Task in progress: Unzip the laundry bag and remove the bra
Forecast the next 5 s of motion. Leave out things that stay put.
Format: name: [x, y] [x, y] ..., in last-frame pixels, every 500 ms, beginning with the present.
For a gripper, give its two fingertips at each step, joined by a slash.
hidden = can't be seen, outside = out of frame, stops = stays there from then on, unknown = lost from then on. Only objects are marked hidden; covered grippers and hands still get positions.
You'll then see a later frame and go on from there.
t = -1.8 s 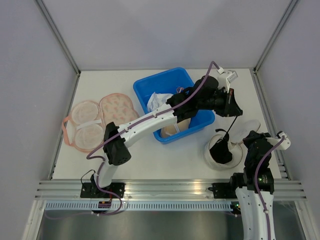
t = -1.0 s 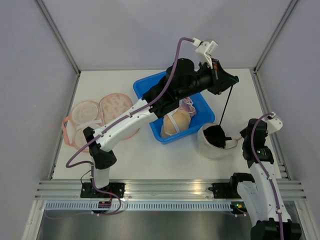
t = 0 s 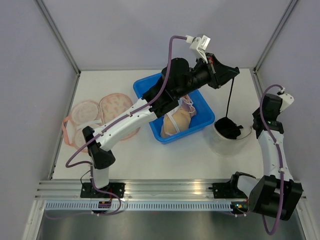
black bra: [228, 127] [228, 127] [228, 127] [229, 126] [229, 123] [231, 119] [239, 103] [249, 84] [230, 62] [172, 65] [169, 46]
white mesh laundry bag: [231, 138] [232, 138] [233, 137] [233, 137] [234, 136] [234, 133] stops
robot's left gripper: [239, 70]/[239, 70] [239, 79]/[239, 79] [240, 78]/[240, 78] [241, 78]/[241, 78] [243, 74]/[243, 74] [244, 77]/[244, 77] [232, 93]/[235, 94] [197, 89]/[210, 94] [163, 94]/[177, 102] [150, 105]/[166, 110] [146, 105]/[163, 109]
robot's right gripper: [261, 113]/[263, 114] [240, 108]/[248, 116] [227, 118]/[236, 122] [228, 112]/[237, 114] [228, 110]/[235, 111] [233, 107]/[233, 107] [251, 90]/[251, 90] [267, 60]/[267, 60] [243, 28]/[243, 28] [179, 30]/[179, 30] [172, 10]/[172, 10]

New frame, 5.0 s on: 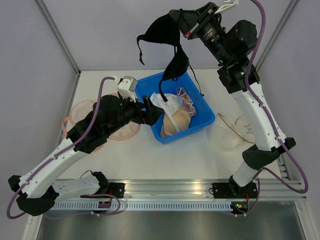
black bra: [169, 46] [172, 33] [172, 42] [170, 80] [175, 99] [182, 107] stops
robot's left gripper: [146, 105]/[163, 109] [145, 105]/[161, 109] [144, 105]/[160, 109] [145, 106]/[161, 111] [148, 108]/[165, 113] [154, 110]/[171, 114] [148, 106]/[165, 106] [145, 111]/[160, 110] [149, 112]/[164, 111] stops
robot's right gripper: [172, 10]/[172, 10] outside outside [170, 56]/[170, 56] [166, 73]/[166, 73] [190, 86]/[190, 86] [177, 90]/[177, 90] [169, 106]/[174, 105] [176, 106]/[182, 105] [167, 124]/[172, 123] [169, 115]/[181, 114]

